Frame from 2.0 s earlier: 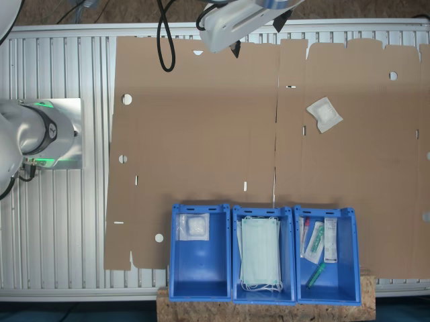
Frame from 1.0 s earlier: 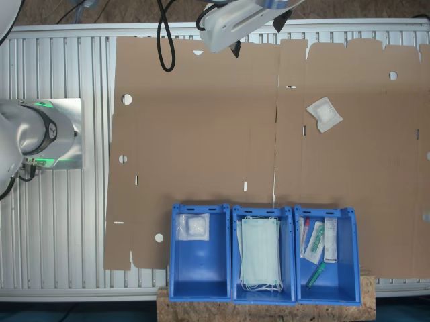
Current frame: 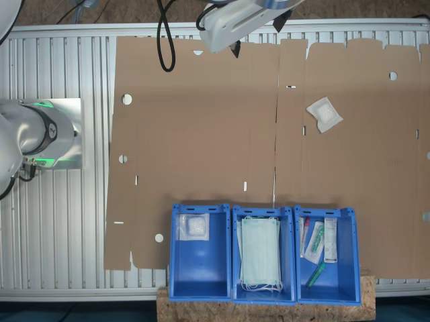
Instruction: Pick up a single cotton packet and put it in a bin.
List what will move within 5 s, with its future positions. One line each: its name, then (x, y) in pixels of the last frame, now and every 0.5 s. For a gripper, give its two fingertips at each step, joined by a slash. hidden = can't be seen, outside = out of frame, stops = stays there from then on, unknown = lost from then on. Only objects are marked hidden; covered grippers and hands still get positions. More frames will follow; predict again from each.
gripper: (276, 29)/(236, 53) (276, 29)/(236, 53) (276, 29)/(236, 53) (276, 29)/(236, 53) (276, 29)/(236, 53) (276, 29)/(236, 53) (276, 29)/(236, 53) (276, 29)/(236, 53) (276, 30)/(236, 54) (277, 35)/(240, 57) (287, 40)/(252, 61)

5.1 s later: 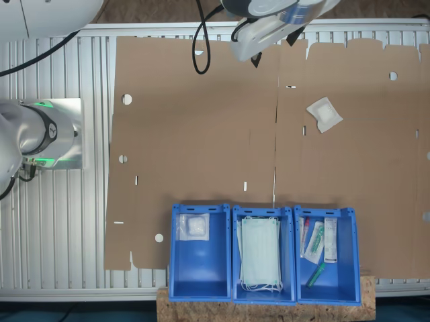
gripper: (289, 42)/(255, 63) (296, 46)/(263, 66) (305, 42)/(271, 63) (330, 37)/(296, 59) (336, 41)/(303, 62) (360, 54)/(328, 76) (359, 63)/(331, 84) (355, 68)/(330, 89) (348, 72)/(324, 93) (351, 88)/(327, 108) (350, 101)/(327, 120)

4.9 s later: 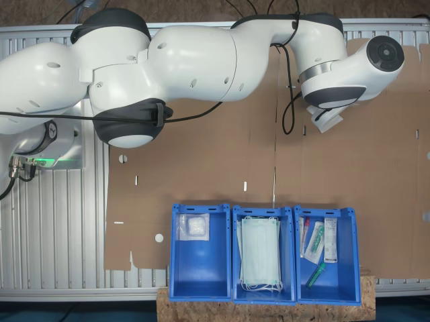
gripper: (351, 99)/(327, 118) (349, 104)/(325, 122) (344, 99)/(321, 118) (335, 102)/(312, 120) (333, 107)/(311, 124) stops

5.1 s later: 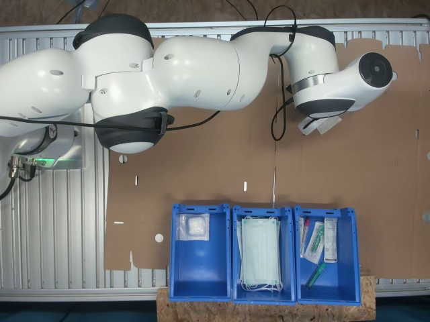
white cotton packet: (323, 116) (322, 115) (322, 115) (323, 112) (316, 113) (301, 117) (292, 119) hidden hidden hidden hidden
gripper: (333, 108)/(311, 125) (326, 114)/(320, 118) (325, 115)/(322, 117) (321, 113)/(319, 115) (333, 105)/(330, 108) (321, 103)/(317, 106) (272, 125)/(267, 128) (239, 181)/(235, 184) (223, 250)/(219, 252) (216, 274)/(211, 276) (218, 276)/(213, 278)

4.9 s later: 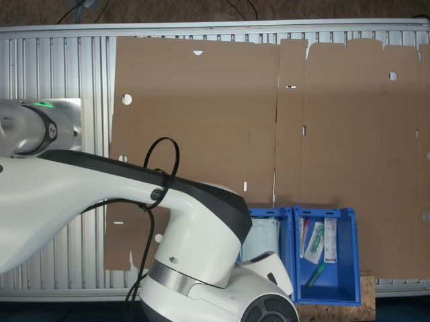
gripper: (217, 276)/(213, 278) (218, 276)/(214, 279) (219, 276)/(214, 279) (224, 273)/(210, 283) (233, 266)/(201, 290) stops

